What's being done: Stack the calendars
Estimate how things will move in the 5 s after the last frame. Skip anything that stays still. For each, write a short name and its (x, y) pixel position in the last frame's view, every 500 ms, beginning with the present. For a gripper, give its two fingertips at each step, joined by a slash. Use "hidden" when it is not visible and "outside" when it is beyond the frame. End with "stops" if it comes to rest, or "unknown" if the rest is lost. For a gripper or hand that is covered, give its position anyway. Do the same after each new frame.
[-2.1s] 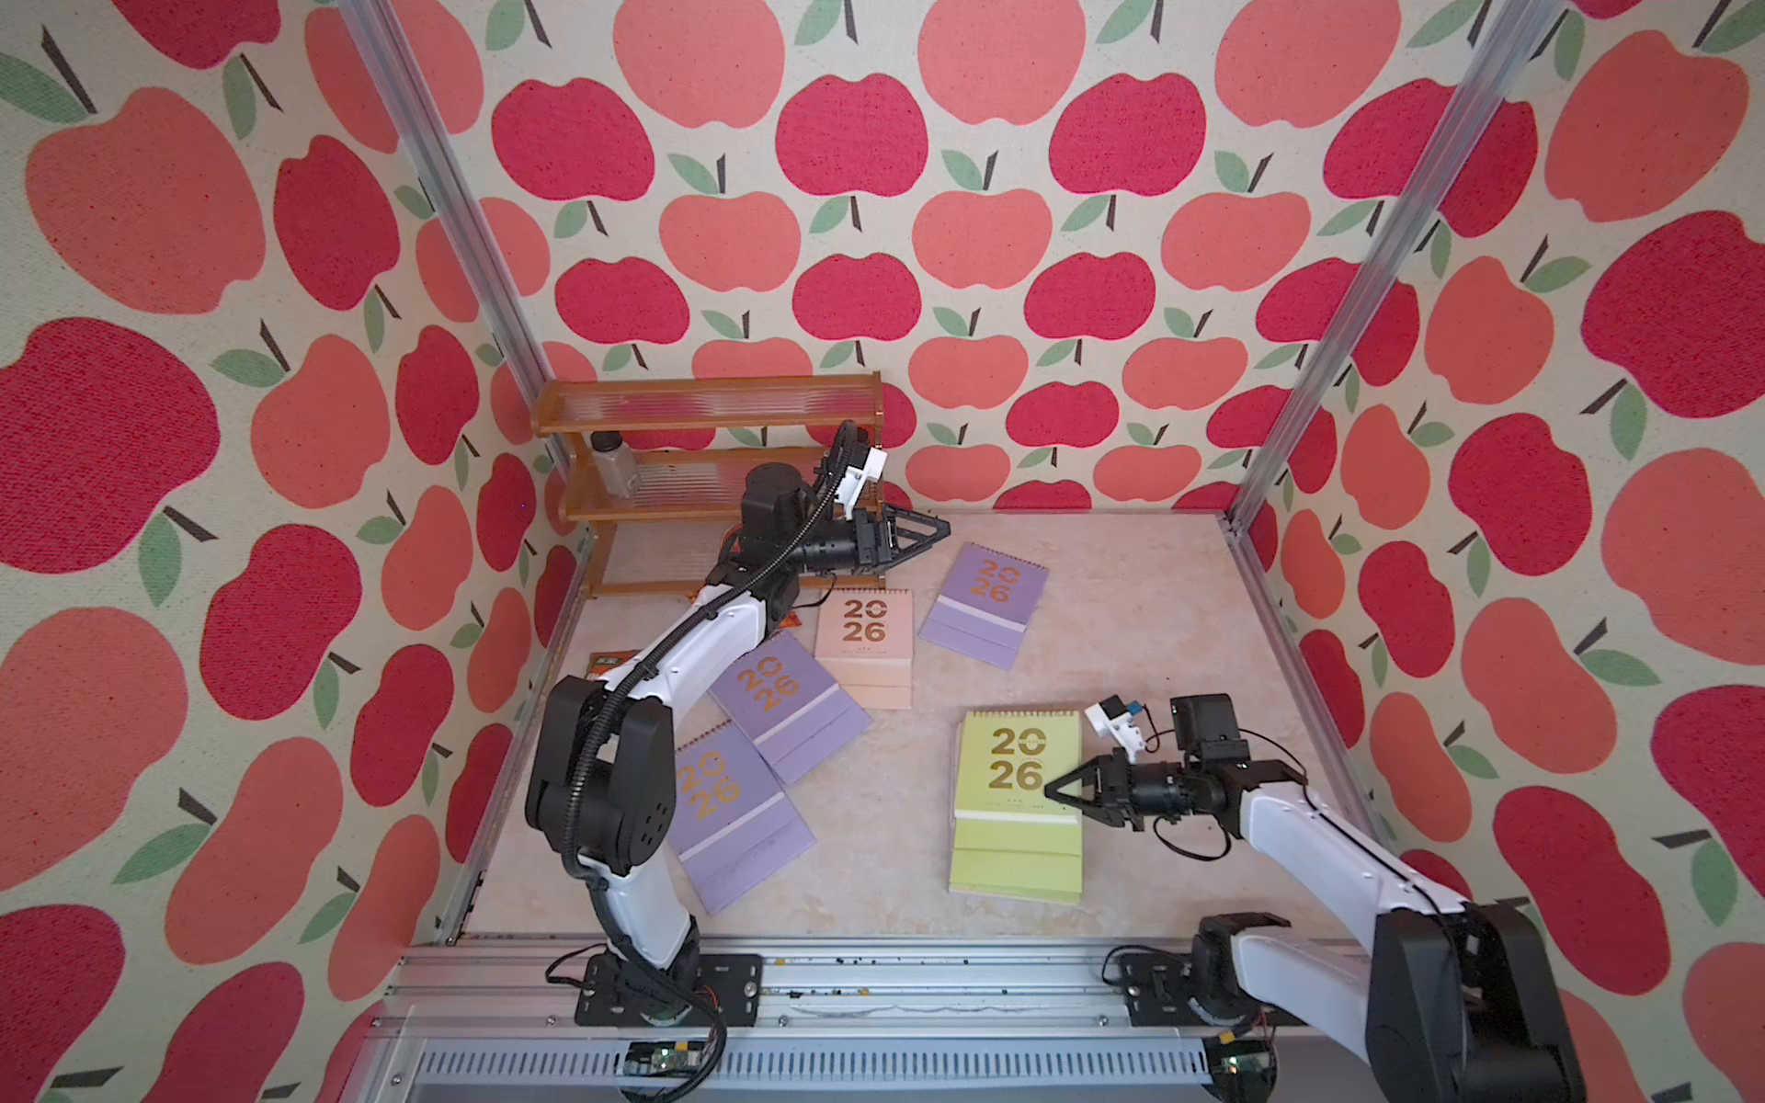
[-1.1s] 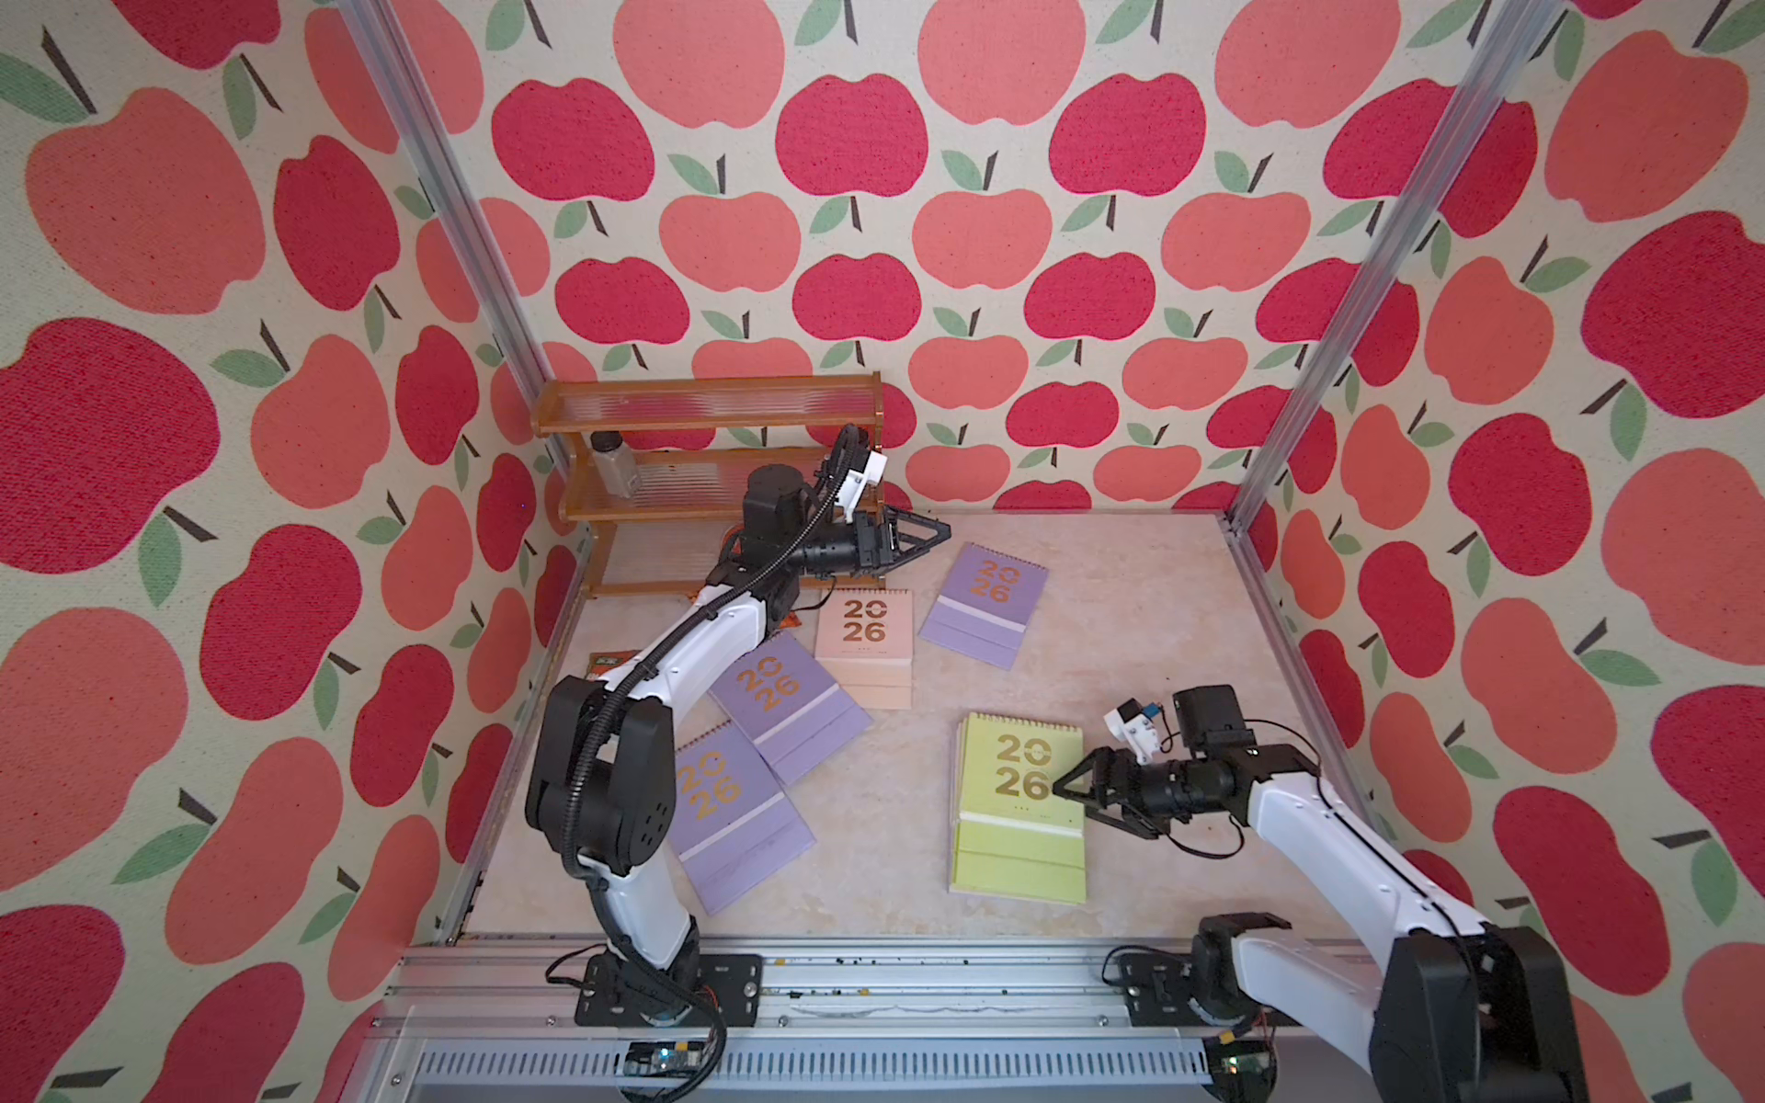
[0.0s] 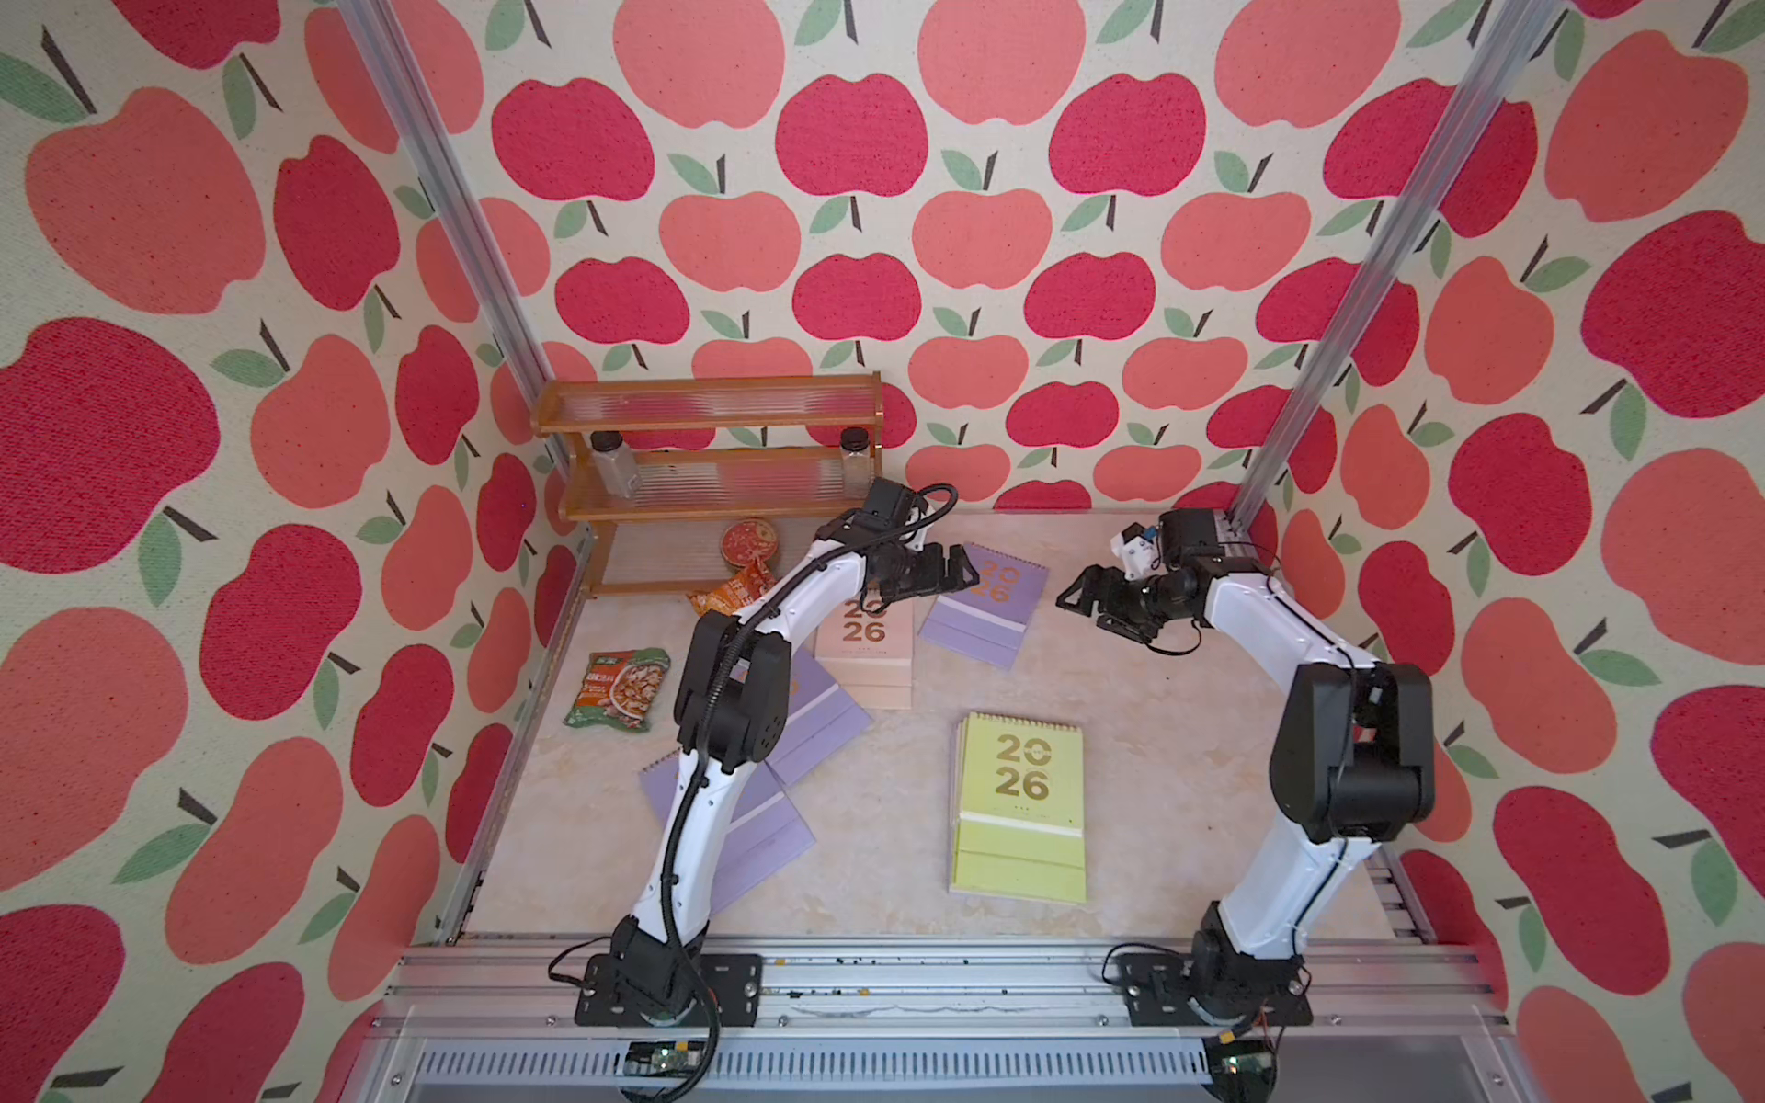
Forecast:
purple 2026 calendar: (985, 601) (985, 601) (985, 601) (986, 601) (996, 602) (1020, 609) (1032, 607) (1048, 588) (1035, 598) (1018, 597) (1009, 585)
robot's left gripper: (923, 589)/(975, 579) (917, 589)/(973, 588) (922, 597)/(976, 594) (941, 596)/(991, 592) (947, 598)/(996, 595) (975, 615)/(1022, 612) (967, 621)/(1012, 614) (923, 542)/(964, 531) (913, 540)/(947, 530) (932, 547)/(963, 537) (960, 560)/(978, 552)
robot's right gripper: (1059, 601)/(1097, 621) (1037, 598)/(1069, 621) (1018, 596)/(1049, 618) (1010, 589)/(1039, 611) (1018, 585)/(1036, 608) (1026, 593)/(1035, 616) (1048, 614)/(1050, 618) (1066, 602)/(1069, 605) (1056, 601)/(1058, 602) (1044, 602)/(1045, 604) (1037, 588)/(1038, 590)

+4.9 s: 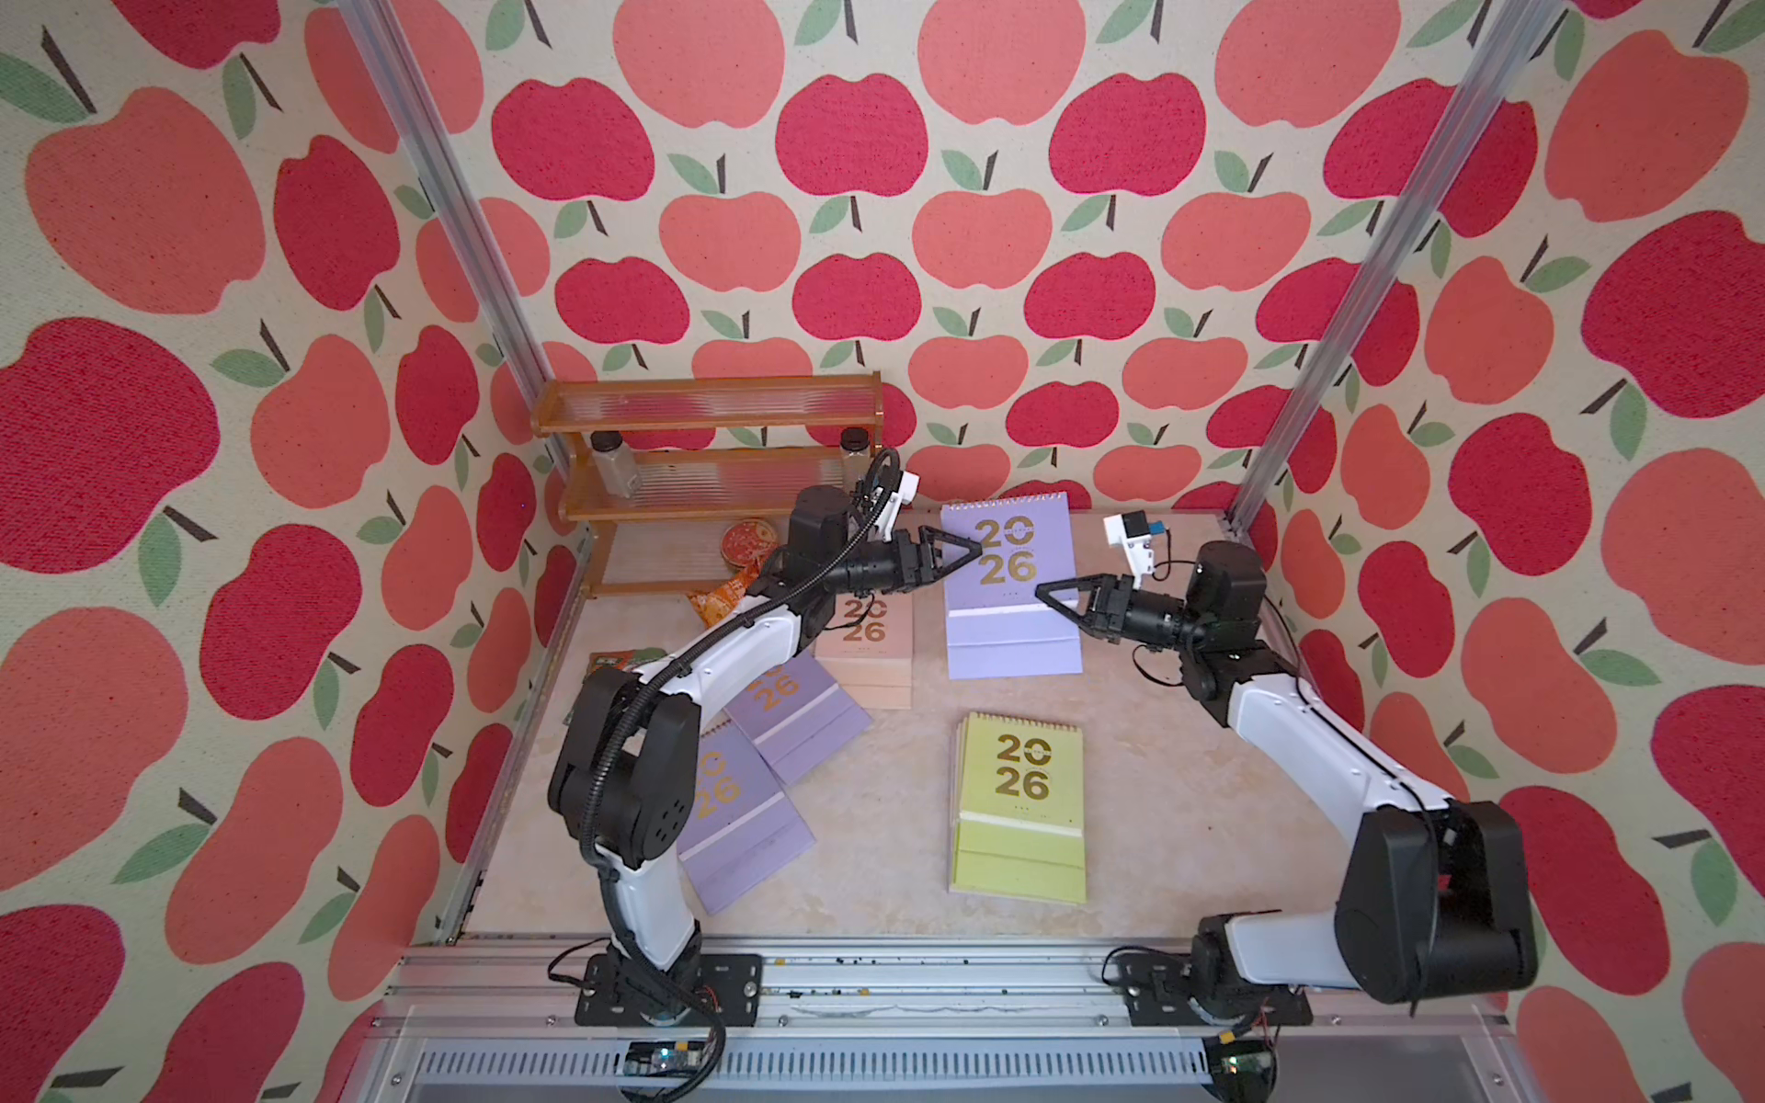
purple 2026 calendar: (1009, 585) (1007, 585) (990, 596) (1015, 615) (1018, 618) (1015, 626) (1023, 695) (1031, 764) (1026, 781) (1023, 792) (1022, 799)
robot's left gripper: (957, 559)/(977, 550) (964, 551)/(966, 550) (955, 558)/(957, 558) (979, 573)/(981, 573) (984, 576)/(986, 575) (976, 573)/(991, 570) (920, 550)/(938, 548) stops
robot's right gripper: (1038, 590)/(1039, 592) (1034, 591)/(1035, 593) (1095, 580)/(1101, 586) (1072, 605)/(1075, 608) (1060, 603)/(1061, 603) (1056, 606)/(1057, 607) (1078, 670)/(1079, 673) (1065, 737)/(1067, 741) (1057, 758)/(1060, 762) (1054, 764)/(1057, 768) (1055, 768)/(1062, 778)

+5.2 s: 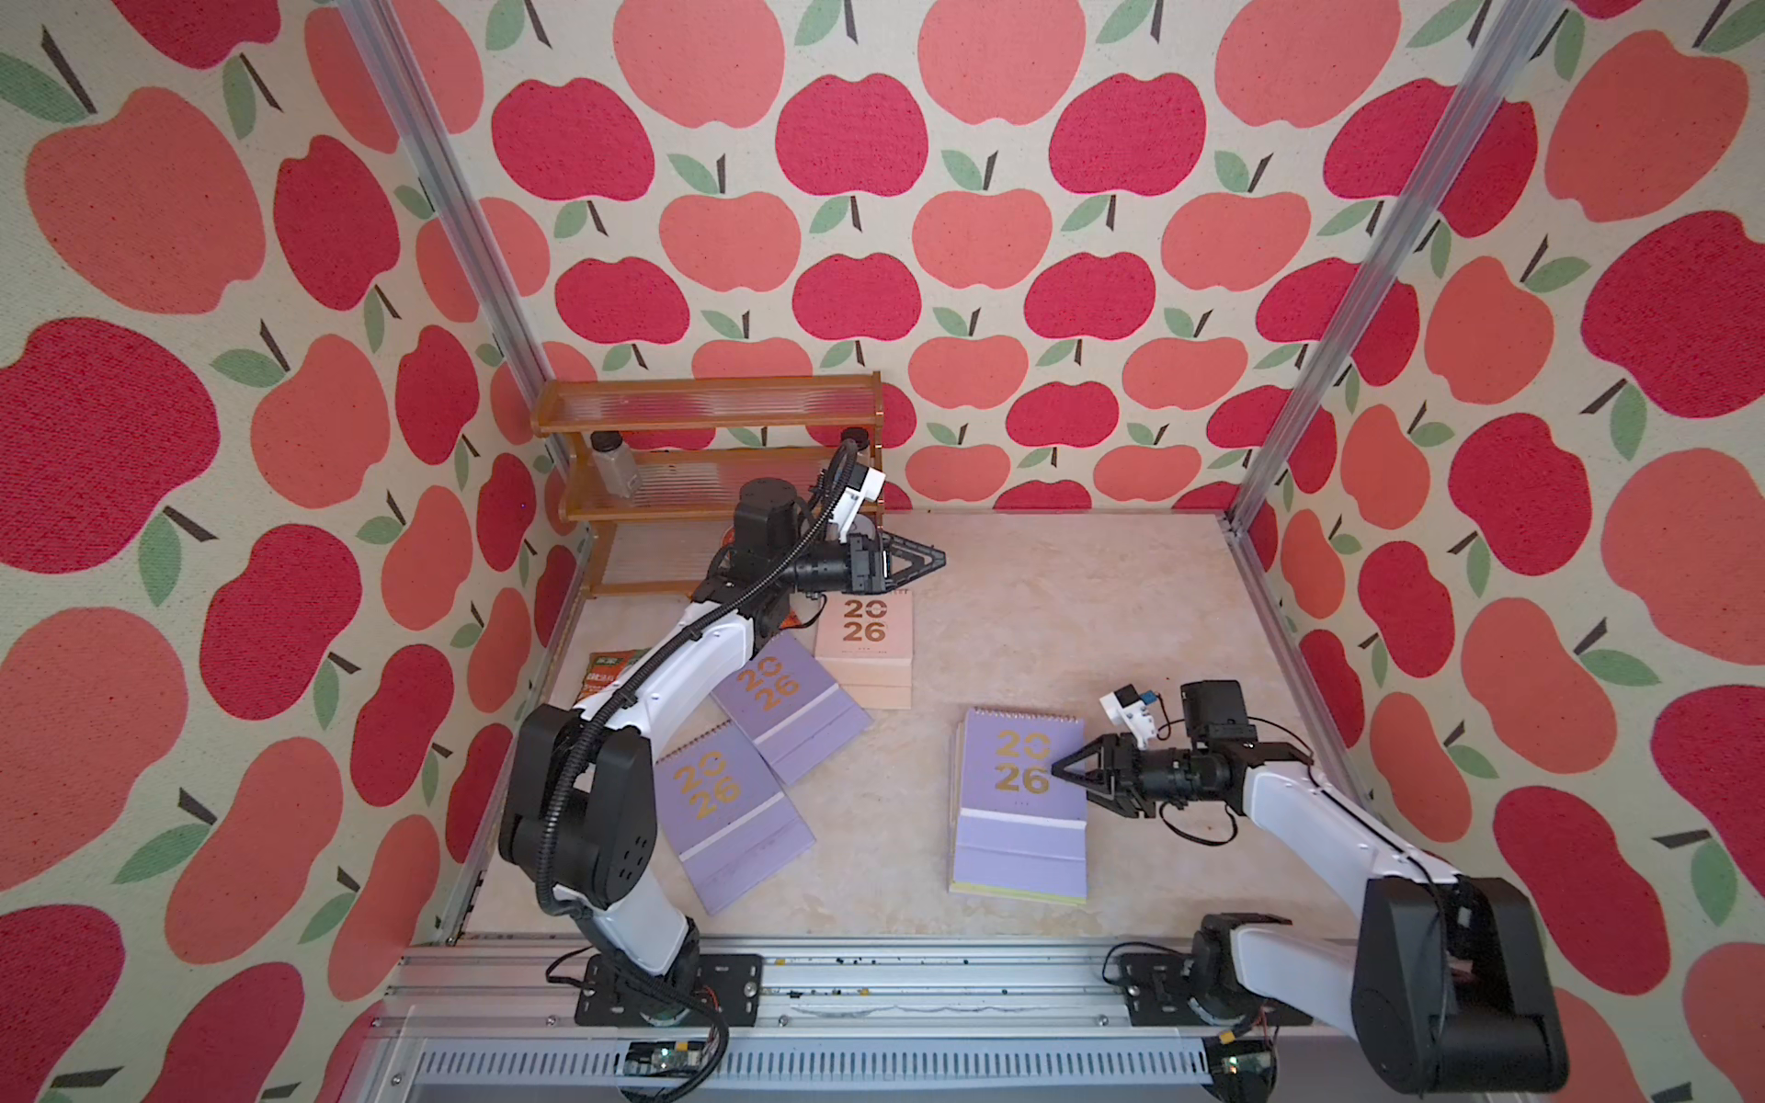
robot's left gripper: (923, 563)/(941, 559) (923, 563)/(941, 559) (901, 568)/(924, 560) (802, 590)/(840, 560) (740, 690)/(785, 643) (732, 737)/(773, 683) (737, 754)/(776, 700) (738, 748)/(777, 695) (741, 733)/(779, 682) stops
robot's right gripper: (1053, 770)/(1067, 787) (1068, 773)/(1093, 790) (1089, 737)/(1123, 752) (1024, 653)/(1056, 657) (887, 632)/(914, 628) (826, 645)/(850, 640) (819, 651)/(843, 648) (814, 661)/(838, 658) (808, 669)/(831, 667) stops

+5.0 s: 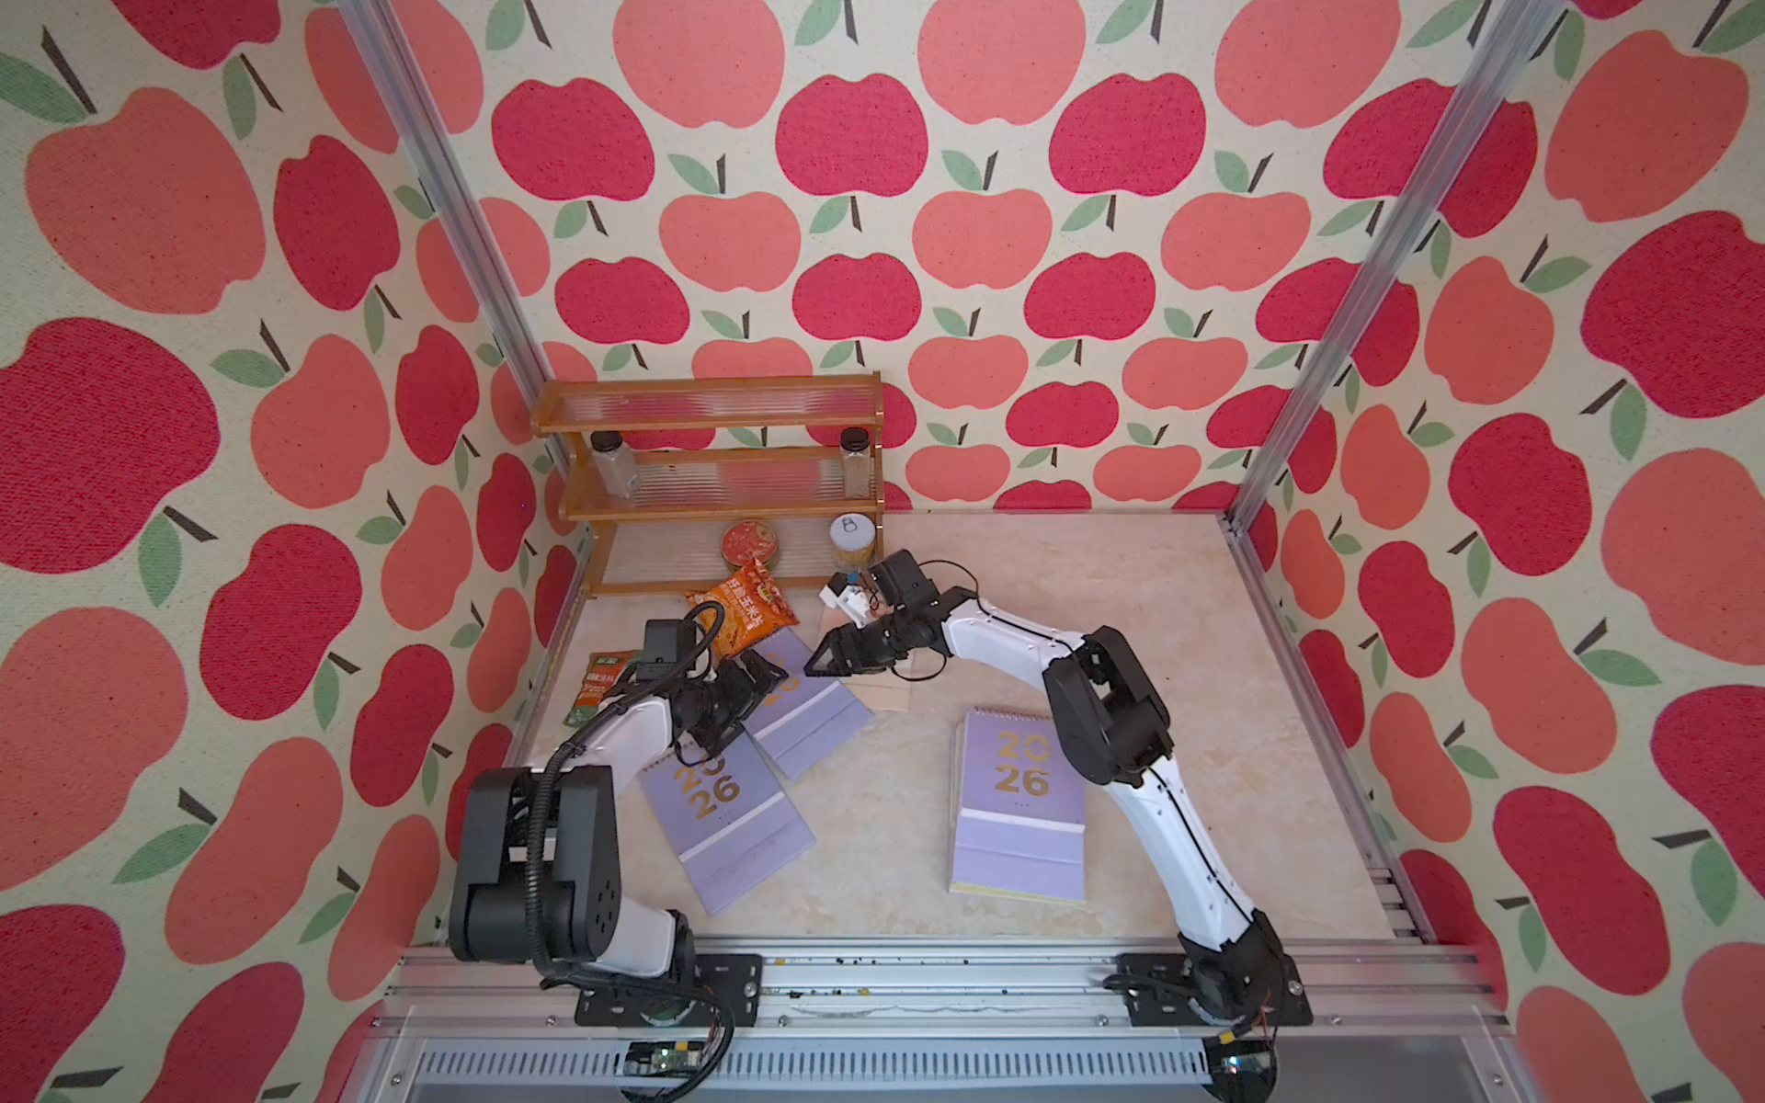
purple 2026 calendar: (789, 700) (786, 695) (787, 684) (789, 676) (790, 674) (803, 649) (849, 611) (875, 603) (881, 598) (887, 600) (899, 606)
robot's left gripper: (745, 725)/(785, 677) (740, 710)/(778, 664) (766, 685)/(783, 665) (772, 675)/(775, 672) (768, 681)/(771, 678) (775, 647)/(777, 644) (814, 603)/(815, 601) (847, 605)/(848, 604) (850, 604)/(852, 603) (844, 608)/(856, 597) (799, 597)/(815, 583)
robot's right gripper: (805, 672)/(827, 670) (804, 673)/(825, 671) (806, 670)/(827, 669) (807, 674)/(829, 674) (816, 675)/(837, 676) (892, 593)/(905, 600) (915, 588)/(923, 602) (907, 579)/(910, 590) (907, 578)/(907, 583) (910, 581)/(910, 583) (929, 582)/(929, 584)

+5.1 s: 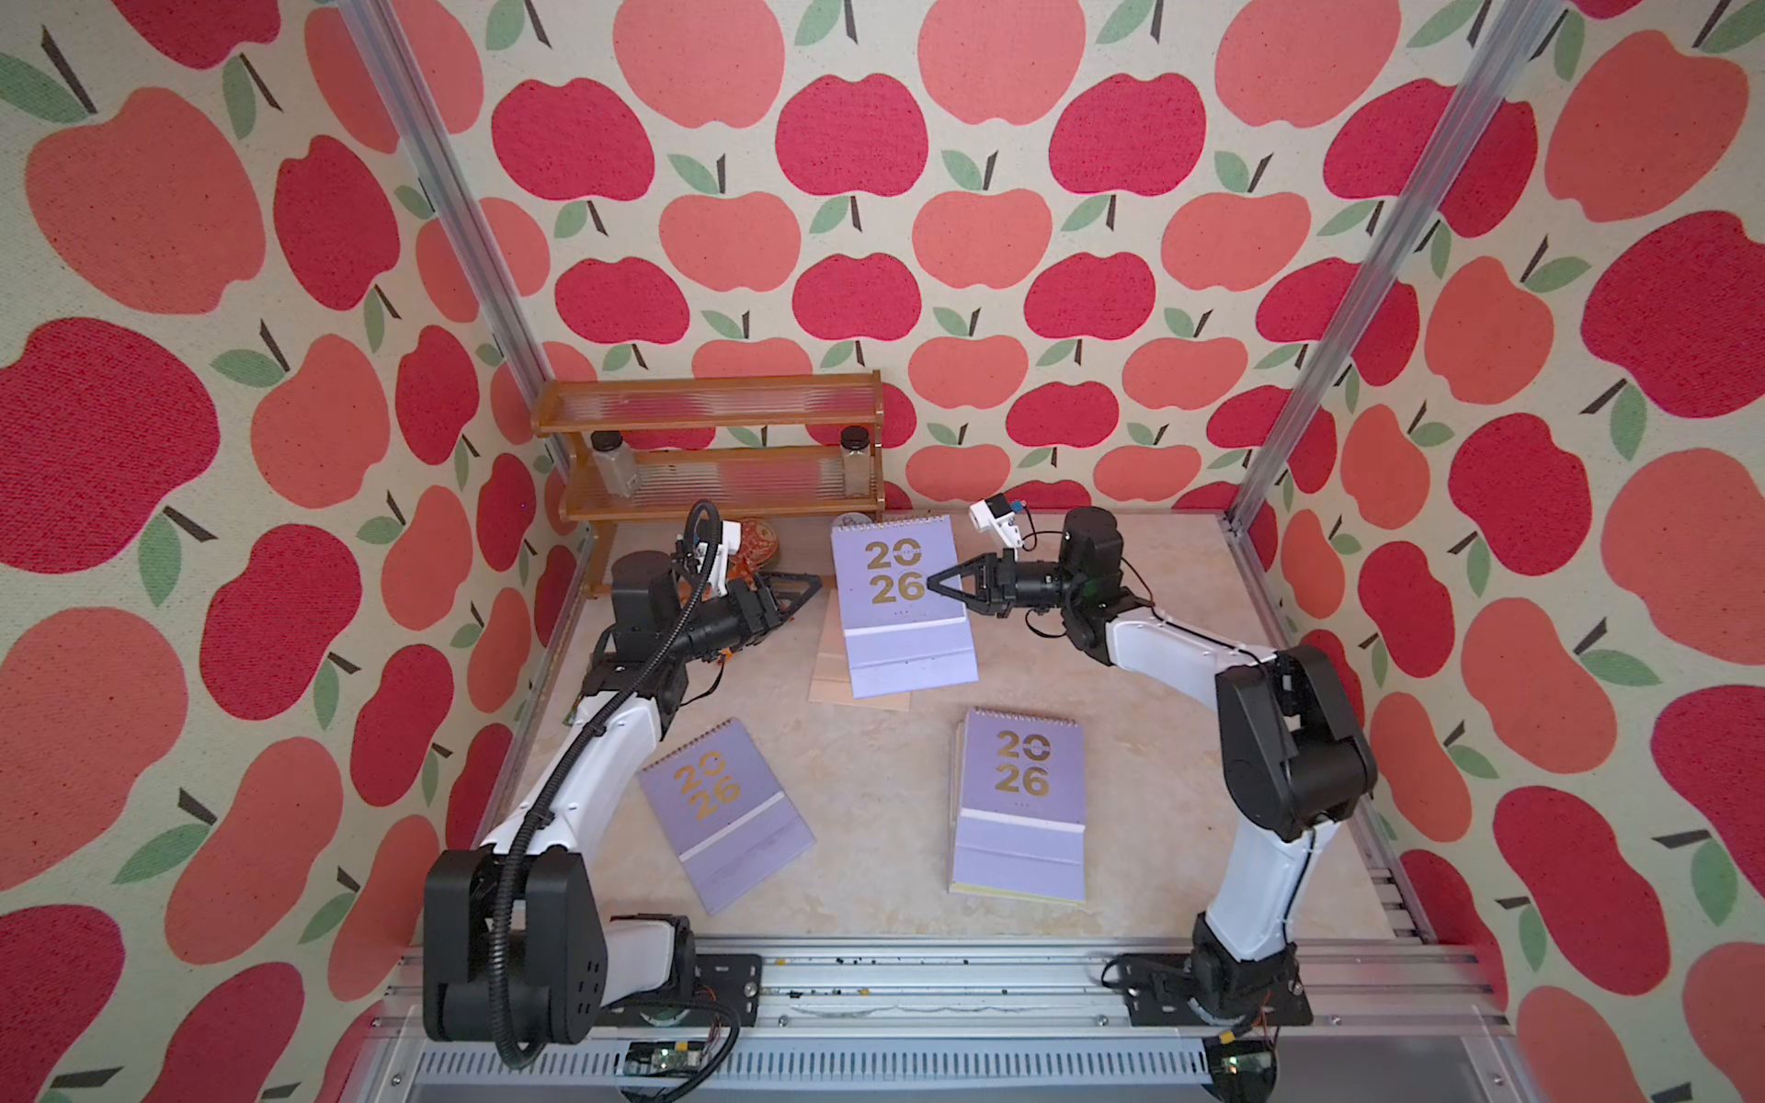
purple 2026 calendar: (902, 607) (895, 611) (888, 616) (894, 620) (918, 645) (958, 700) (999, 756) (1017, 784) (1021, 792) stops
robot's left gripper: (801, 598)/(818, 584) (837, 607)/(851, 596) (842, 602)/(847, 598) (851, 598)/(853, 596) (873, 599)/(875, 598) (875, 602)/(894, 592) stops
robot's right gripper: (929, 583)/(929, 586) (918, 593)/(918, 595) (910, 595)/(910, 597) (916, 607)/(918, 612) (938, 625)/(938, 626) (979, 652)/(979, 653) (1038, 749)/(1041, 752) (1047, 779)/(1050, 782) (1045, 782)/(1049, 786) (1045, 785)/(1058, 798) (1056, 779)/(1082, 796)

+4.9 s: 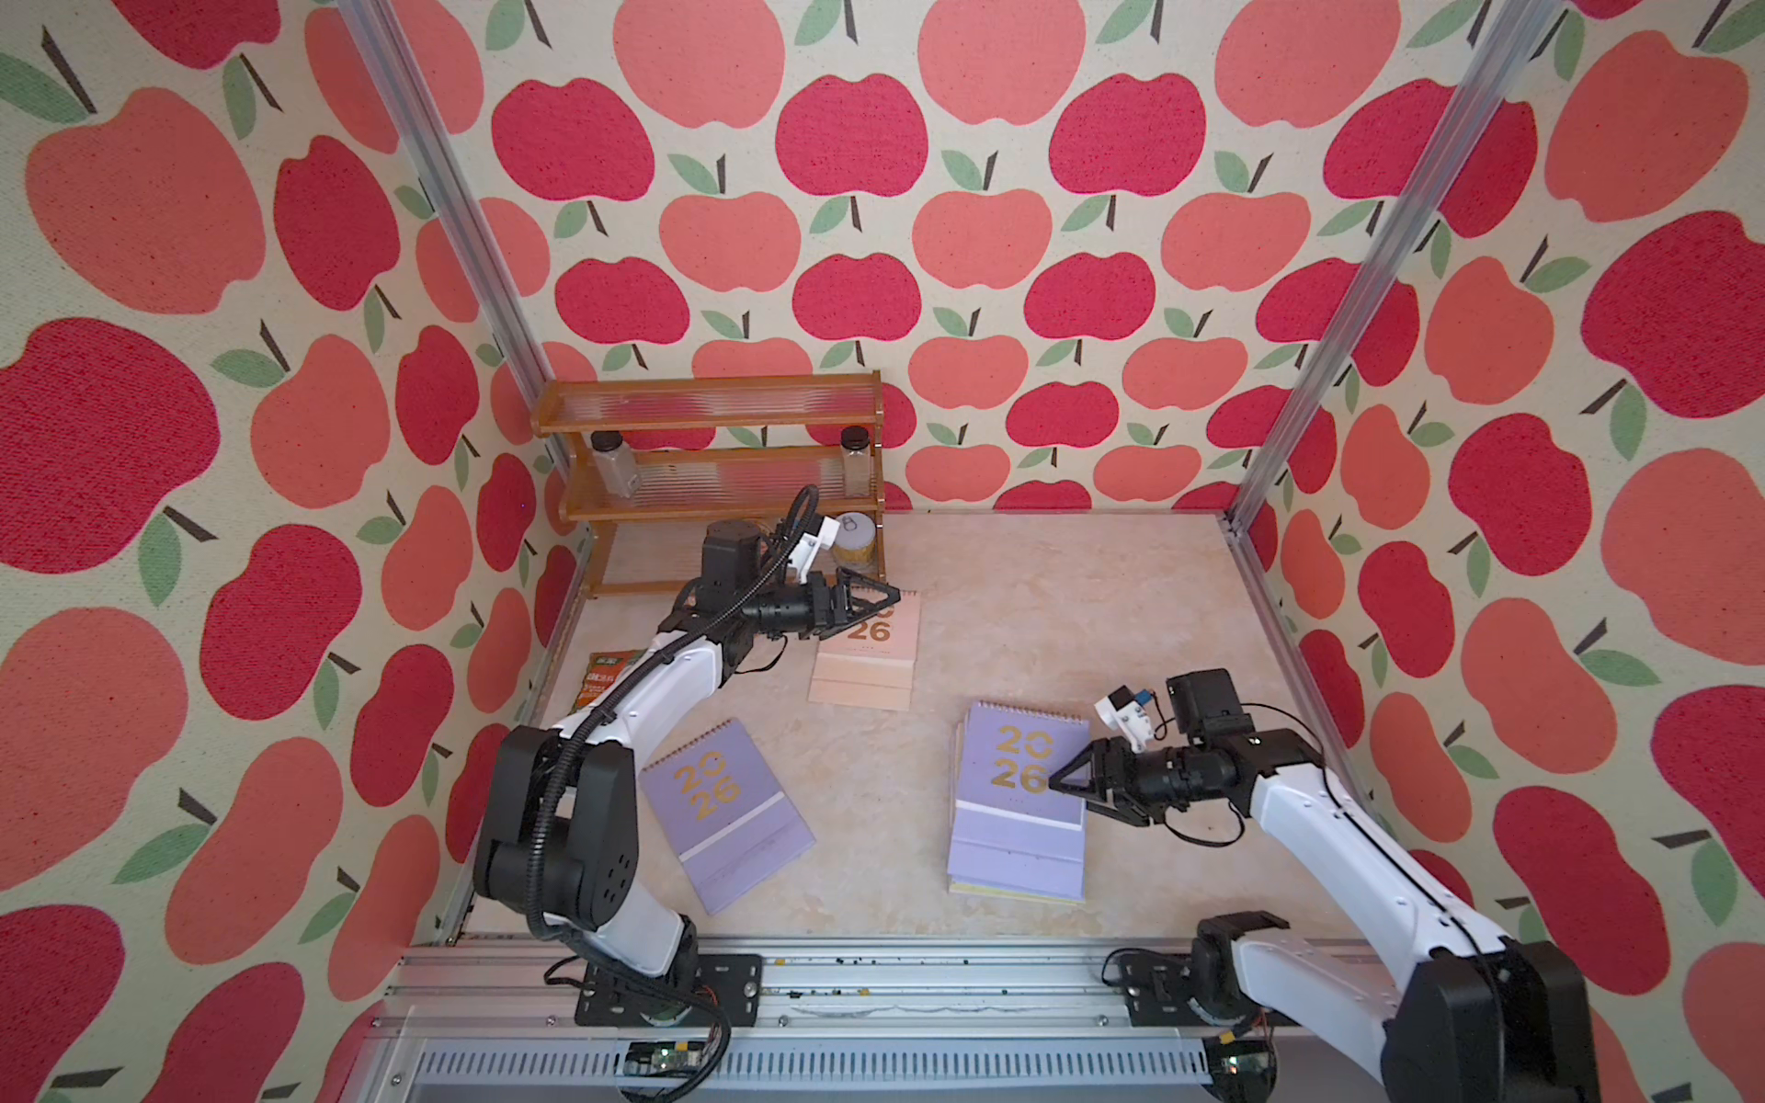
robot's left gripper: (875, 609)/(896, 596) (869, 613)/(893, 598) (815, 635)/(861, 613) (789, 651)/(843, 631) (795, 656)/(847, 636) (804, 653)/(854, 633) (819, 651)/(864, 630) (827, 651)/(869, 628) (840, 640)/(880, 616) (861, 639)/(898, 617) (854, 637)/(881, 619)
robot's right gripper: (1051, 782)/(1074, 800) (1081, 741)/(1121, 756) (1033, 652)/(1071, 664) (950, 625)/(986, 634) (916, 619)/(950, 629) (910, 623)/(943, 634) (895, 635)/(927, 645) (888, 636)/(920, 646) stops

